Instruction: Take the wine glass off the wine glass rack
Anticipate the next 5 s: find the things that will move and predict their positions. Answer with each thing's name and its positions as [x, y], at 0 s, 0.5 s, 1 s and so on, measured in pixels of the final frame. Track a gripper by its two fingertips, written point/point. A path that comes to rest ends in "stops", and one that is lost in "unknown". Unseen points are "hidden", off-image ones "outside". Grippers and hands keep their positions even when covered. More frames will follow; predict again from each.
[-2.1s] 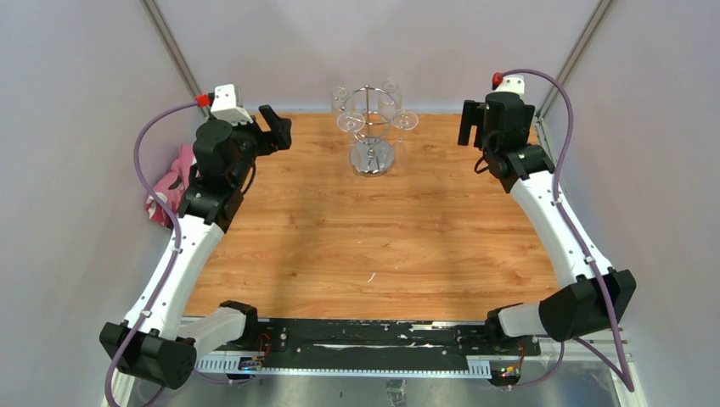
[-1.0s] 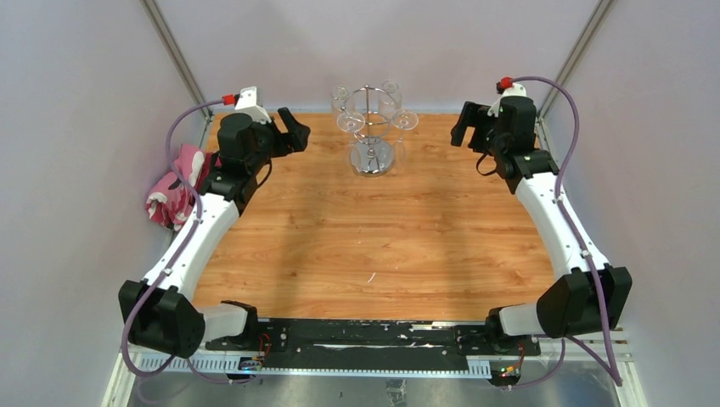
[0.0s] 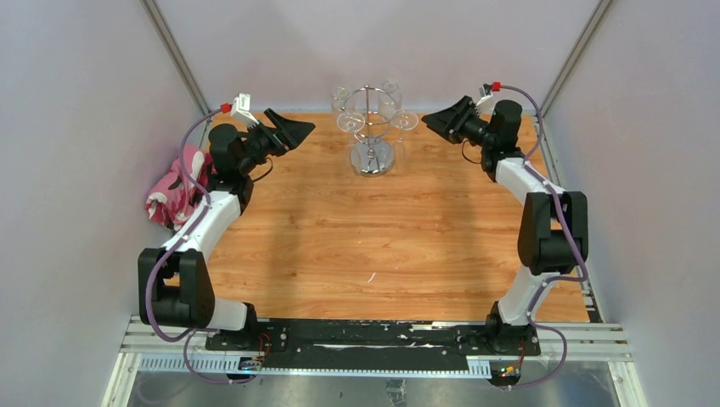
clear wine glass: [404, 138] [404, 138] [404, 138] [402, 138] [401, 138] [401, 139] [401, 139] [405, 142] [408, 151] [414, 162] [415, 158]
robot's left gripper: [299, 131]/[313, 124] [297, 132]/[311, 125] [297, 132]/[311, 125] [296, 133]/[310, 126] [296, 133]/[309, 126] [296, 134]/[310, 127] [296, 134]/[310, 127] [296, 134]/[310, 127] [296, 137]/[310, 130] [297, 141]/[310, 135] [321, 144]/[332, 145]
robot's right gripper: [424, 118]/[428, 124] [423, 115]/[423, 123] [415, 114]/[414, 120] [409, 117]/[409, 119] [409, 117]/[409, 121] [410, 115]/[410, 119] [411, 115]/[411, 115] [415, 114]/[415, 114] [416, 132]/[416, 132] [424, 138]/[424, 138] [431, 124]/[431, 124]

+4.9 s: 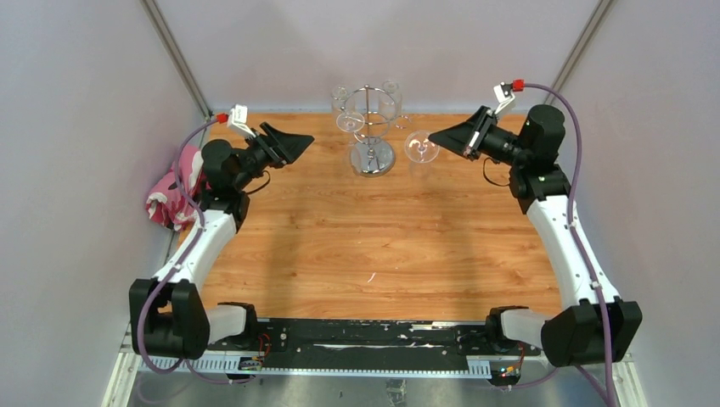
clear wine glass: [420, 163] [400, 148] [380, 134] [362, 121] [358, 118] [355, 116] [343, 118] [335, 124] [314, 123] [278, 114] [241, 106]
robot's left gripper: [301, 140]/[313, 137] [331, 140]/[340, 148] [333, 128]/[336, 138] [325, 120]/[327, 131] [314, 121]/[316, 136] [317, 124]/[318, 139] [317, 125]/[318, 140] [305, 132]/[305, 142] [304, 142]/[303, 147] [285, 142]/[287, 146] [238, 101]/[243, 100]
robot's right gripper: [429, 137]/[429, 137] [440, 98]/[440, 98] [433, 87]/[433, 87] [403, 96]/[403, 96] [397, 88]/[397, 88] [396, 90]/[396, 90] [386, 92]/[386, 92] [384, 92]/[384, 92] [383, 92]/[383, 92] [382, 103]/[363, 108] [398, 106]/[382, 115]

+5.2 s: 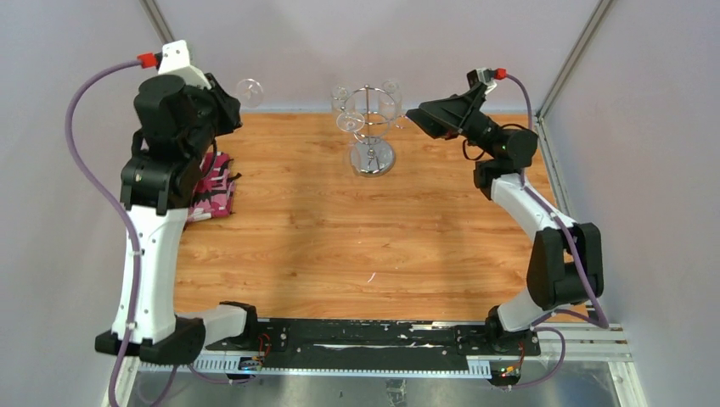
clear wine glass: [226, 102] [264, 129] [268, 136] [266, 144] [264, 149] [264, 148] [263, 146] [266, 151] stops
robot's left gripper: [231, 101]/[237, 100] [265, 120]/[271, 120] [271, 126]/[276, 126] [268, 131]/[273, 131] [265, 137]/[270, 136] [264, 134]/[269, 134] [264, 135]/[268, 135] [260, 136]/[272, 135] [256, 121]/[270, 119] [258, 89]/[270, 87] [316, 117]/[325, 113]
robot's right gripper: [420, 103]/[407, 111] [425, 110]/[420, 119] stops

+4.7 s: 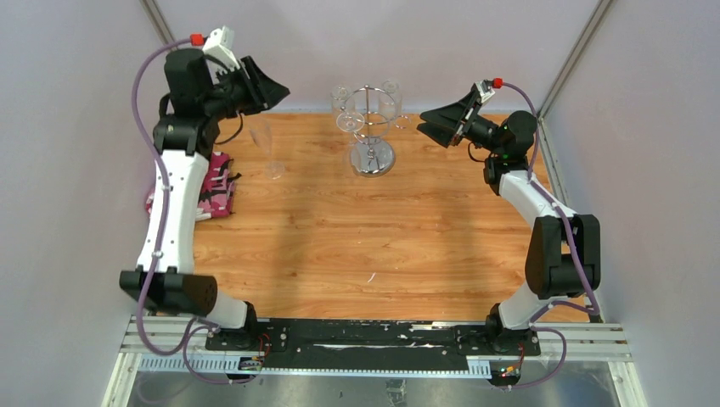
robot's left gripper: [278, 92]/[288, 89] [325, 131]/[335, 126] [336, 141]/[348, 134] [342, 128]/[353, 121] [346, 134]/[352, 129] [338, 135]/[345, 130] [342, 139]/[353, 131] [342, 128]/[351, 121] [345, 126]/[347, 124] [345, 127]/[346, 126] [343, 133]/[344, 131]

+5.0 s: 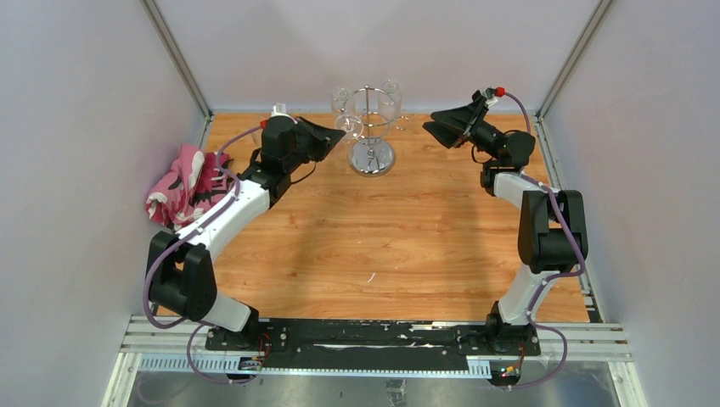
clear wine glass: [349, 146] [341, 151] [333, 158] [337, 150] [352, 144] [366, 138] [363, 138] [359, 137] [356, 135] [355, 134] [348, 129]
robot's left gripper: [343, 133]/[343, 132] [334, 136]/[334, 135] [325, 142]/[325, 141] [326, 138]/[326, 137] [344, 132]/[345, 132] [354, 133]/[355, 133] [346, 135]/[346, 135] [341, 134]/[341, 134] [337, 132]/[337, 131] [337, 132]/[337, 131] [319, 123]/[319, 123]
robot's right gripper: [432, 113]/[424, 123] [432, 113]/[424, 123] [432, 113]/[424, 123] [424, 117]/[416, 128] [399, 136]/[393, 146] [384, 142]/[377, 152] [380, 133]/[372, 142] [373, 133]/[364, 141] stops

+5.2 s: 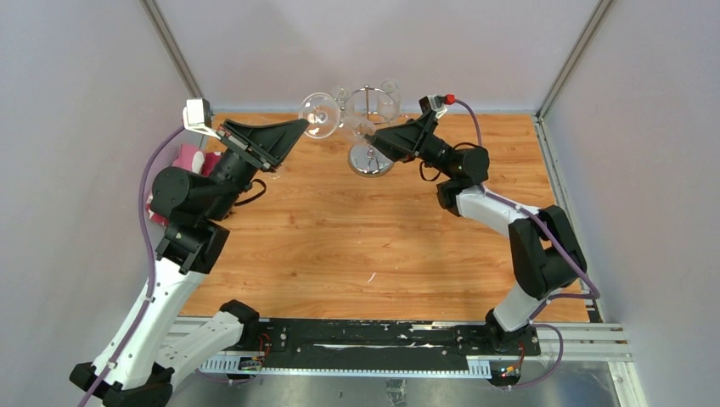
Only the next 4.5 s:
clear wine glass: [345, 127] [347, 127] [351, 129] [358, 129] [409, 124] [469, 117] [505, 119] [508, 133] [511, 146] [510, 152]
robot's left gripper: [307, 117]/[307, 117] [305, 110]/[305, 109] [296, 116]/[297, 116] [297, 118]/[298, 117] [271, 120]/[271, 120] [290, 111]/[291, 111] [295, 97]/[295, 97] [303, 105]/[303, 105] stops
robot's right gripper: [375, 132]/[366, 137] [377, 137]/[370, 141] [382, 136]/[380, 136] [386, 133]/[385, 134] [427, 139]/[425, 139] [492, 89]/[495, 90] [503, 123]/[507, 123] [511, 133]/[515, 133] [512, 139]/[515, 139] [509, 143]/[512, 143]

